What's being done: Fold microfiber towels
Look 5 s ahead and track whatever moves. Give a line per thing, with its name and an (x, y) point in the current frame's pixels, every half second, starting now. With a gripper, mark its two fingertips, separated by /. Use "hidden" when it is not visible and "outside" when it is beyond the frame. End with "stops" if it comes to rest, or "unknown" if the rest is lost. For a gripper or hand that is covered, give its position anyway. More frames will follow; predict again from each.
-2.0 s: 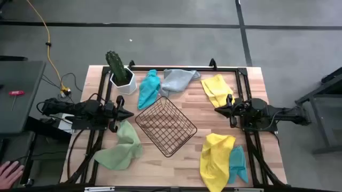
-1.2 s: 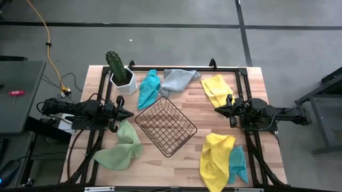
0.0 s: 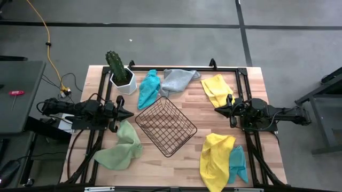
robot's left gripper: (134, 115)/(134, 115) (134, 115)/(134, 115) (134, 115)/(134, 115) (134, 115)/(134, 115) (134, 115)/(134, 115) (134, 115)/(134, 115) (134, 115)/(134, 115) (134, 115)/(134, 115) (134, 114)/(134, 114) (136, 117)/(134, 122) (136, 142)/(132, 151)

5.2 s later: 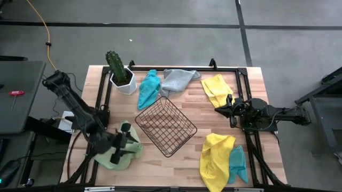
light green microfiber towel: (122, 149) (122, 149) (122, 149) (127, 148) (137, 145) (147, 142) (149, 140) (144, 143) stops
black wire basket: (166, 126) (166, 126) (166, 126) (170, 124) (179, 117) (189, 110) (194, 106) stops
robot's left gripper: (139, 143)/(136, 153) (141, 146)/(139, 154) (141, 149)/(141, 150) (146, 142)/(146, 142) (159, 132)/(159, 132) (175, 119)/(175, 119) (171, 126)/(171, 126) (139, 136)/(139, 136) (131, 138)/(131, 138) (130, 138)/(130, 138) (127, 140)/(127, 140)
robot's right gripper: (214, 109)/(214, 109) (214, 109)/(214, 109) (214, 110)/(214, 109) (214, 110)/(214, 110) (214, 110)/(214, 109) (214, 110)/(214, 109) (214, 109)/(214, 109) (214, 109)/(214, 109) (219, 118)/(219, 118) (180, 135)/(180, 135) (156, 142)/(156, 141)

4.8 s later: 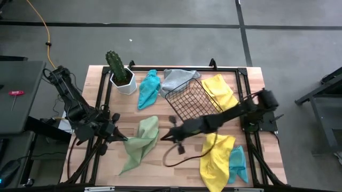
light green microfiber towel: (141, 143) (141, 143) (140, 143) (140, 143) (139, 142) (137, 135) stops
robot's left gripper: (127, 140)/(127, 140) (127, 140)/(127, 140) (127, 140)/(127, 140) (127, 140)/(127, 140) (124, 129)/(124, 129) (126, 122)/(126, 122) (126, 134)/(126, 134) (121, 138)/(121, 138) stops
robot's right gripper: (159, 140)/(159, 140) (158, 137)/(157, 131) (154, 134)/(154, 127) (155, 129)/(155, 128) (159, 125)/(159, 125) (161, 131)/(161, 131) (162, 141)/(162, 141) (165, 139)/(165, 133) (163, 135)/(163, 129) (164, 132)/(164, 128) (161, 134)/(161, 130)

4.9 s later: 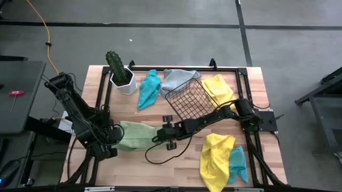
light green microfiber towel: (139, 136) (139, 136) (139, 136) (138, 130) (142, 103) (150, 121) (143, 138) (145, 143) (145, 148) (145, 146) (145, 144)
robot's left gripper: (120, 139)/(120, 139) (120, 139)/(120, 139) (121, 139)/(121, 139) (127, 106)/(127, 106) (120, 86)/(120, 86) (125, 128)/(125, 128) (113, 158)/(113, 158) (113, 168)/(113, 168) (111, 180)/(111, 180) (113, 171)/(113, 171) (116, 165)/(116, 165)
robot's right gripper: (162, 134)/(162, 130) (161, 133)/(160, 129) (161, 133)/(161, 133) (164, 113)/(164, 113) (174, 103)/(174, 103) (175, 129)/(175, 129) (171, 159)/(171, 159) (175, 163)/(175, 163) (174, 174)/(174, 174) (174, 168)/(174, 168) (174, 164)/(174, 164)

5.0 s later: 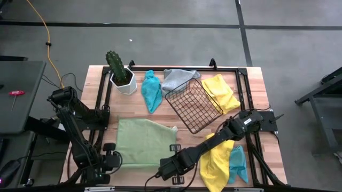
light green microfiber towel: (145, 144) (145, 142) (146, 137) (146, 135) (146, 133) (146, 133) (146, 133) (146, 133) (146, 133) (144, 135) (143, 137)
robot's left gripper: (116, 165)/(116, 165) (121, 146)/(121, 146) (122, 126)/(122, 126) (121, 117)/(121, 117) (122, 114)/(123, 115) (123, 114)/(124, 116) (126, 133)/(126, 139) (120, 139)/(120, 144) (119, 145)/(118, 150) (116, 151)/(116, 152) (116, 151)/(116, 151)
robot's right gripper: (174, 164)/(174, 164) (170, 148)/(170, 148) (167, 130)/(167, 130) (168, 124)/(168, 124) (169, 125)/(169, 125) (168, 125)/(170, 122) (171, 140)/(172, 134) (169, 148)/(169, 142) (172, 154)/(172, 147) (169, 153)/(169, 147) (169, 152)/(169, 145)

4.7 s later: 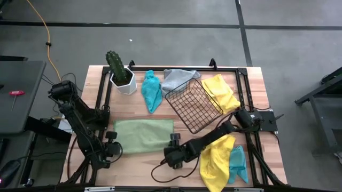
light green microfiber towel: (143, 137) (143, 137) (142, 138) (142, 139) (144, 137) (144, 124) (147, 124) (152, 136) (151, 138) (156, 123) (154, 134)
robot's left gripper: (116, 151)/(116, 151) (116, 151)/(116, 151) (114, 153)/(114, 153) (112, 150)/(112, 150) (116, 131)/(116, 131) (119, 110)/(119, 110) (125, 109)/(125, 109) (127, 137)/(127, 137) (126, 121)/(126, 121) (128, 113)/(128, 113) (123, 126)/(123, 126)
robot's right gripper: (169, 152)/(169, 146) (169, 153)/(169, 147) (171, 152)/(171, 150) (171, 152)/(171, 152) (170, 138)/(170, 138) (169, 125)/(169, 125) (171, 131)/(171, 131) (175, 154)/(175, 154) (178, 134)/(178, 134) (180, 130)/(180, 130) (186, 136)/(186, 136)

